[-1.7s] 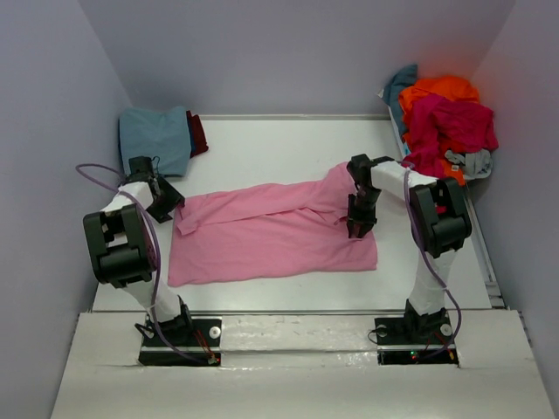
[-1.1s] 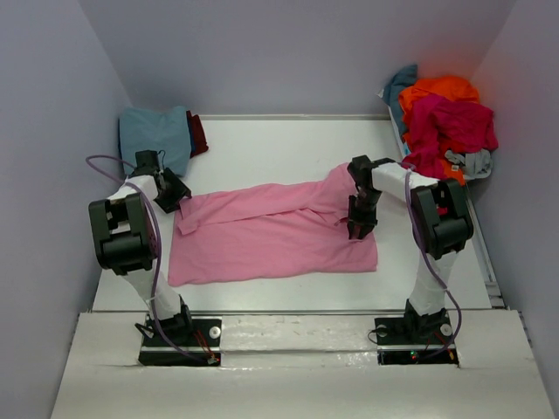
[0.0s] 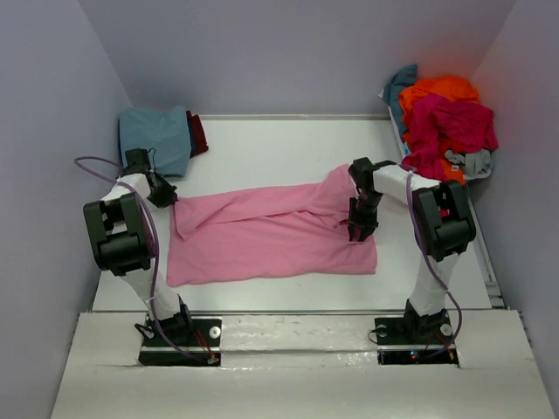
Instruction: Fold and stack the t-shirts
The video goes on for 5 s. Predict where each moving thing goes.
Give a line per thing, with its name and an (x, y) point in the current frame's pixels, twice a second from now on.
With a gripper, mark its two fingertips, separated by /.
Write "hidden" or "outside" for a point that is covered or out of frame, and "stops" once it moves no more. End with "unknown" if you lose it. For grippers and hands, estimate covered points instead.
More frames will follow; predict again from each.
robot's left gripper: (175, 200)/(175, 200) (170, 184)/(173, 181) (165, 194)/(178, 180) (185, 199)/(202, 187) (189, 210)/(205, 199) (191, 200)/(206, 189) (187, 199)/(203, 189) stops
robot's right gripper: (352, 240)/(359, 241) (351, 241)/(358, 243) (351, 241)/(358, 243) (351, 239)/(359, 241) (351, 239)/(359, 241) (352, 240)/(360, 242) (352, 226)/(361, 228) (346, 198)/(357, 200) (350, 204)/(363, 206) (359, 218)/(374, 220) (356, 210)/(371, 213)

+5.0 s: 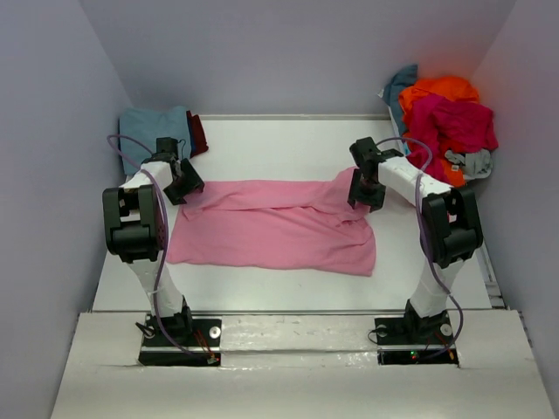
robot's right gripper: (356, 207)/(371, 210) (354, 205)/(368, 208) (355, 210)/(365, 212) (356, 215)/(363, 217) (358, 215)/(358, 215) (359, 206)/(359, 206) (361, 198)/(361, 198) (362, 203)/(362, 203) (347, 225)/(347, 225) (340, 222)/(357, 223) (335, 206)/(338, 206)

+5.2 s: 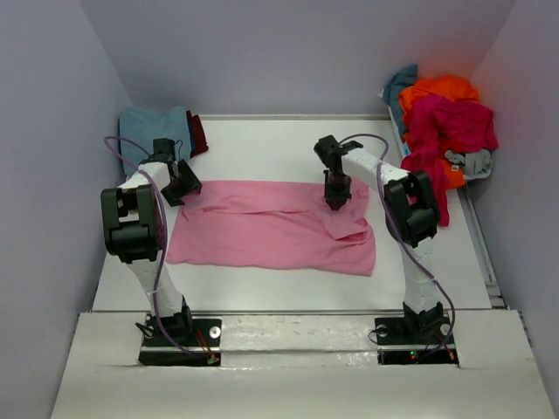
pink t-shirt: (275, 225) (288, 219) (293, 218) (293, 218) (293, 218) (292, 218) (291, 218) (291, 217) (291, 210) stops
robot's left gripper: (183, 202)/(198, 192) (178, 203)/(194, 192) (178, 201)/(194, 191) (203, 170)/(221, 164) (227, 190)/(245, 186) (224, 195)/(242, 191) (197, 194)/(214, 187) (190, 195)/(208, 188) (191, 180)/(208, 173) (204, 179)/(222, 173) (213, 194)/(232, 189)
robot's right gripper: (335, 208)/(338, 208) (352, 201)/(354, 202) (356, 200)/(359, 201) (356, 200)/(359, 201) (356, 200)/(359, 201) (356, 201)/(359, 201) (356, 201)/(358, 201) (356, 201)/(358, 201) (349, 185)/(352, 185) stops

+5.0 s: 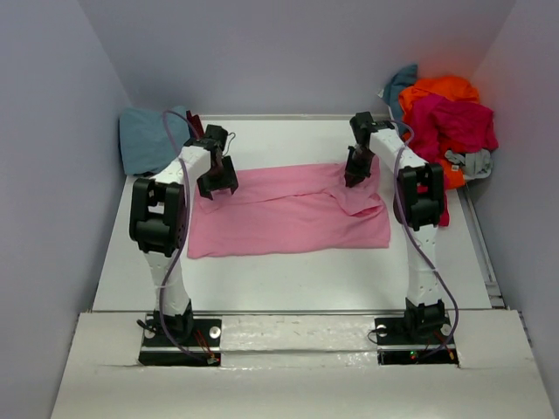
pink t-shirt: (292, 209) (292, 204) (292, 197) (291, 196) (291, 196) (291, 196) (291, 196) (291, 196) (290, 195) (285, 191) (285, 190)
robot's left gripper: (213, 197)/(232, 192) (218, 193)/(236, 188) (219, 182)/(237, 177) (216, 187)/(234, 182) (210, 182)/(231, 175) (208, 230)/(229, 224) (209, 226)/(230, 220) (210, 225)/(231, 219) (210, 226)/(231, 220) (208, 224)/(229, 219) (197, 233)/(218, 226)
robot's right gripper: (348, 186)/(351, 186) (348, 186)/(351, 187) (346, 177)/(350, 178) (345, 170)/(359, 173) (357, 163)/(376, 168) (366, 223)/(386, 228) (367, 235)/(382, 239) (368, 234)/(377, 237) (371, 230)/(371, 230) (370, 194)/(370, 194) (368, 190)/(368, 190)

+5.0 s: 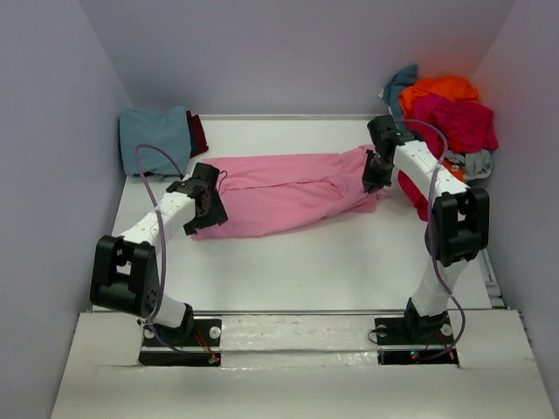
pink t-shirt: (285, 190) (285, 190) (285, 190) (286, 190) (288, 186) (290, 175) stops
robot's left gripper: (197, 231)/(219, 223) (197, 237)/(218, 229) (188, 239)/(208, 229) (201, 229)/(201, 229) (196, 204)/(196, 204) (197, 176)/(197, 176) (203, 188)/(203, 188) (205, 182)/(205, 182) stops
robot's right gripper: (368, 191)/(368, 191) (368, 191)/(368, 191) (368, 191)/(368, 191) (368, 191)/(368, 191) (369, 189)/(369, 189) (368, 162)/(368, 162) (363, 173)/(364, 173) (356, 170)/(374, 175) (362, 168)/(382, 173) (362, 190)/(378, 194) (359, 191)/(374, 195)

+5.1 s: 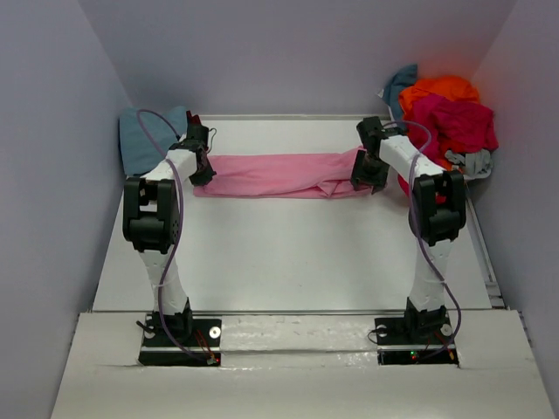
robot's right gripper: (358, 188)/(373, 192) (357, 177)/(372, 181) (359, 188)/(374, 192) (362, 190)/(377, 193) (362, 199)/(375, 202) (362, 190)/(375, 193) (362, 186)/(374, 190) (361, 185)/(374, 189) (361, 189)/(374, 192) (363, 193)/(370, 195) (368, 193)/(368, 193)

